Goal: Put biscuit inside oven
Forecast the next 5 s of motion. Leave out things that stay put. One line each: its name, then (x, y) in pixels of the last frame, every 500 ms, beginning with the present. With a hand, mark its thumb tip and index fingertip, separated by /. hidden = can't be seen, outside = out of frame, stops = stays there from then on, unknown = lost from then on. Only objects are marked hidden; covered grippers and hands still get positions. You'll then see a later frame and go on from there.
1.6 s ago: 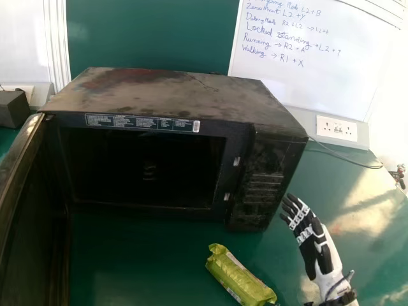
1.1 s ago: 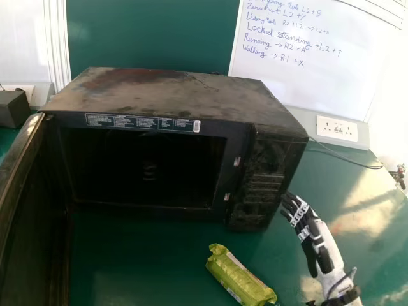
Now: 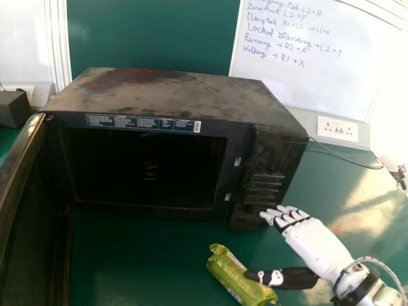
right robot hand: (245, 274)/(259, 215) (241, 283)/(256, 225) (236, 293)/(253, 234) (230, 300)/(249, 242) (221, 304)/(240, 247) (221, 302)/(242, 252) (225, 298)/(248, 249) (221, 298)/(244, 252) (216, 296)/(240, 257) (217, 287)/(246, 265) (217, 285)/(246, 265)

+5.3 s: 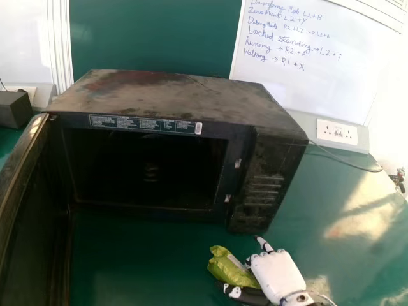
green biscuit packet: (240, 274) (236, 271) (232, 268) (229, 266) (220, 259) (200, 250) (184, 233) (168, 217) (160, 202) (163, 188) (167, 175)
right robot hand: (217, 285)/(246, 265) (218, 271)/(242, 257) (218, 260)/(239, 252) (216, 256)/(237, 249) (209, 245)/(228, 242) (189, 231)/(210, 231) (173, 215)/(194, 214) (156, 199)/(178, 198) (147, 184)/(169, 184) (150, 171)/(172, 171) (152, 158)/(175, 158)

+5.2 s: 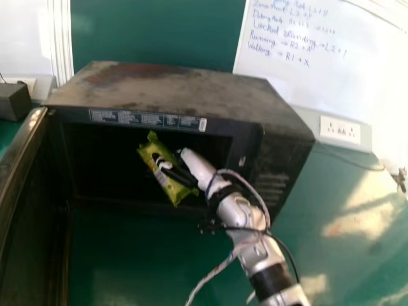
green biscuit packet: (168, 170) (168, 170) (168, 173) (169, 175) (170, 175) (171, 175) (171, 174) (166, 177) (162, 181) stops
right robot hand: (153, 154)/(175, 153) (152, 155)/(174, 154) (152, 159)/(174, 156) (153, 163)/(175, 157) (154, 164)/(176, 156) (154, 164)/(177, 156) (154, 163)/(176, 155) (150, 165)/(174, 153) (144, 170)/(171, 148) (142, 172)/(168, 146) (142, 174)/(166, 145)

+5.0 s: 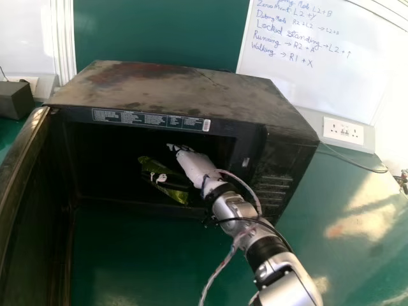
black microwave door: (30, 237) (30, 237) (30, 237) (30, 237) (31, 237) (35, 238) (40, 238) (47, 239) (56, 239) (82, 234) (110, 223)
right robot hand: (142, 174)/(166, 145) (144, 178)/(165, 146) (156, 189)/(175, 146) (188, 189)/(204, 139) (225, 196)/(227, 151) (290, 190)/(250, 170) (326, 188)/(273, 184) (345, 197)/(290, 199) (346, 200)/(293, 202) stops
left robot hand: outside outside outside outside outside outside outside (3, 305)/(23, 271) (16, 305)/(38, 266) (45, 305)/(70, 258) (65, 305)/(93, 247)

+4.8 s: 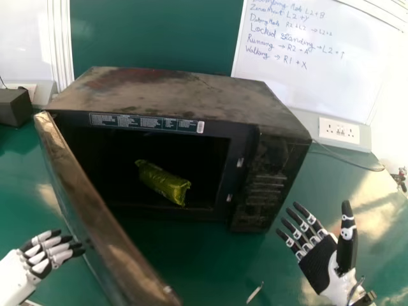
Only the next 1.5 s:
black microwave door: (100, 229) (126, 215) (144, 192) (150, 174)
left robot hand: (57, 305)/(85, 251) (76, 305)/(104, 242) (105, 290)/(128, 224) (123, 269)/(148, 205)

